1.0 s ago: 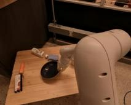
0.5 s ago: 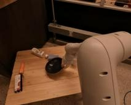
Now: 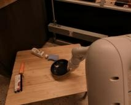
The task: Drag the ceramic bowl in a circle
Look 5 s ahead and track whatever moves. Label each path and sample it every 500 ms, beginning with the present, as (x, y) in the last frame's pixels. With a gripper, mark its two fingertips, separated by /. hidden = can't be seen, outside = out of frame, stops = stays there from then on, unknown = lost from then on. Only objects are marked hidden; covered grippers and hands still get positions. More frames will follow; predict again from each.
black ceramic bowl: (60, 68) (59, 76) (55, 80) (46, 79) (44, 75) (50, 71) (55, 70) (54, 73) (45, 79) (45, 74) (48, 68)
robot's right gripper: (68, 70)/(69, 70) (69, 79)/(69, 79) (67, 84)/(68, 84) (55, 81)/(56, 81) (49, 73)/(50, 73) (56, 68)/(56, 69) (66, 70)/(66, 71) (64, 75)/(64, 75) (56, 80)/(57, 80) (52, 73)/(53, 73) (55, 65)/(56, 65)

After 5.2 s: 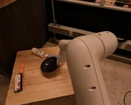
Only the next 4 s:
black ceramic bowl: (50, 65) (56, 69) (55, 75) (46, 79) (40, 74) (45, 71) (55, 69) (58, 74) (52, 79)
robot's right gripper: (58, 66)/(59, 66) (67, 70)/(67, 70) (66, 79)/(66, 79) (56, 80)/(56, 80) (48, 74)/(49, 74) (53, 68)/(54, 68) (63, 70)/(64, 70) (67, 76)/(68, 77) (58, 84)/(59, 84)

